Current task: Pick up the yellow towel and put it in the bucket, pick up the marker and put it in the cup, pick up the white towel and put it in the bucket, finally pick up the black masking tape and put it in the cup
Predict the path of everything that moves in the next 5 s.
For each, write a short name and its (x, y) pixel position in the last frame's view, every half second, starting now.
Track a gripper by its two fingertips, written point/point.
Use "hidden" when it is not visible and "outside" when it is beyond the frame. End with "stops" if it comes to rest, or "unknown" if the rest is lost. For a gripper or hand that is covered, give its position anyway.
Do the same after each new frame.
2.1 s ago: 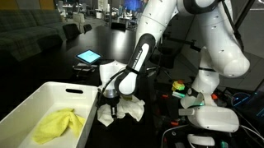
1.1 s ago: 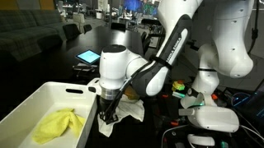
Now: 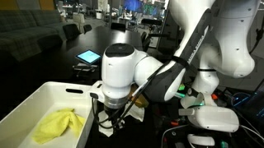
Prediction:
white towel: (120, 114) (120, 114) (120, 114) (119, 114) (119, 114) (117, 115) (119, 114) (119, 117) (118, 119) stops
gripper: (110, 120)/(115, 132) (119, 113)/(121, 128) (118, 113)/(118, 127) (116, 116)/(115, 129) (114, 121)/(114, 127) (113, 124)/(113, 125) (113, 115)/(114, 117) (116, 99)/(116, 102) (126, 88)/(126, 90) (139, 104)/(140, 114) (143, 113)/(143, 126)

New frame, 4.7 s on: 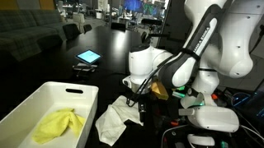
white towel: (118, 119) (118, 119) (117, 119) (116, 119) (114, 120) (114, 118) (118, 111) (128, 99) (134, 88) (130, 82) (126, 76)
gripper: (141, 109)/(142, 121) (142, 112)/(141, 124) (137, 108)/(136, 118) (132, 110)/(132, 118) (129, 114)/(129, 116) (126, 107)/(126, 109) (126, 94)/(126, 96) (133, 75)/(133, 77) (142, 62)/(140, 64) (141, 48)/(139, 49) (136, 44)/(135, 45)

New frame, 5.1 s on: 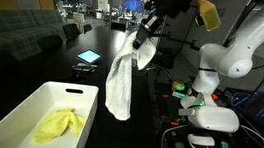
white towel: (125, 76) (119, 80) (108, 74) (90, 74) (80, 74) (52, 71) (58, 107) (62, 122) (62, 124) stops
gripper: (135, 44)/(134, 46) (129, 47)/(128, 48) (118, 41)/(117, 42) (96, 45)/(95, 46) (80, 42)/(79, 43) (53, 34)/(52, 35) (49, 46)/(48, 51) (50, 44)/(48, 57) (60, 48)/(58, 61) (79, 63)/(75, 73) (97, 78)/(92, 88)

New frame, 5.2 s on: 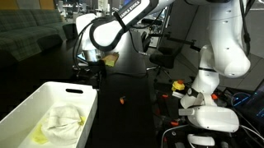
gripper: (105, 84)/(100, 93) (128, 94)/(123, 102) (132, 96)/(125, 102) (129, 97)/(120, 102) (130, 100)/(120, 105) (127, 100)/(116, 104) (124, 100)/(114, 104) stops

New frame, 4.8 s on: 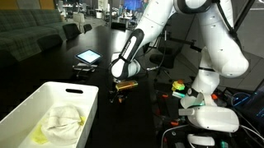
gripper: (124, 101)/(114, 105) (123, 101)/(117, 103) (122, 101)/(118, 102) (121, 99)/(118, 101) (119, 105)/(118, 108) (114, 118)/(114, 124) (98, 136)/(100, 144) outside outside outside outside

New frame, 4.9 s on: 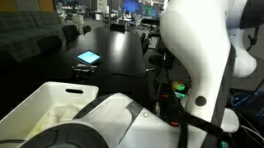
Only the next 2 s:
gripper: outside outside outside outside (96, 115)/(113, 127)

